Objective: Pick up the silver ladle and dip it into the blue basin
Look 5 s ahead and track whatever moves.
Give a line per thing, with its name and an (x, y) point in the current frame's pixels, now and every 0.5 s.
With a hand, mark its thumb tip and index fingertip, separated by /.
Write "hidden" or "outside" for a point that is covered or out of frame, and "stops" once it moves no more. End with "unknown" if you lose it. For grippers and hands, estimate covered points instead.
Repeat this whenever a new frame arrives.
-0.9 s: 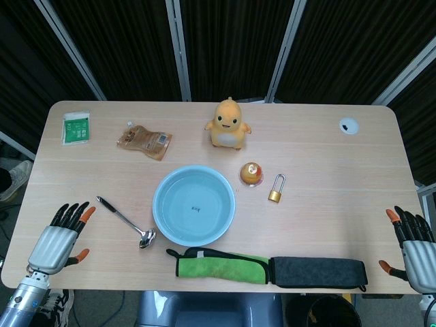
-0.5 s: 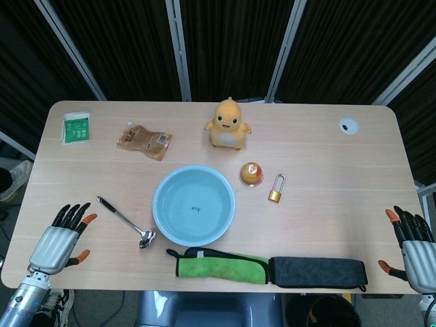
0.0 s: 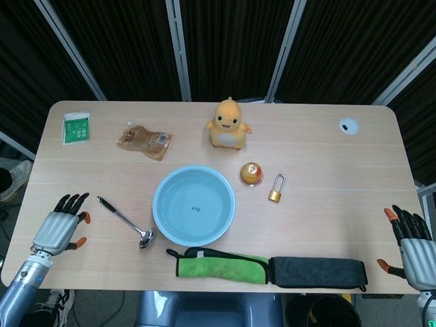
silver ladle with black handle: (127, 222) (127, 222) (127, 222) (128, 220) (125, 221) (122, 232) (114, 238) (128, 249) (140, 228) (157, 216) (165, 208)
left robot hand: (86, 238)/(88, 222) (106, 230)/(109, 218) (119, 225)/(122, 216) (123, 220)/(123, 215) (123, 223)/(123, 219) (118, 233)/(118, 229) (110, 238)/(110, 234) (122, 248)/(122, 243) (134, 227)/(134, 223) (151, 215)/(151, 211) (159, 208)/(160, 204)
right robot hand: (378, 260)/(385, 208) (379, 258)/(387, 206) (382, 256)/(391, 205) (386, 255)/(397, 203) (388, 254)/(399, 202) (389, 255)/(400, 203) stops

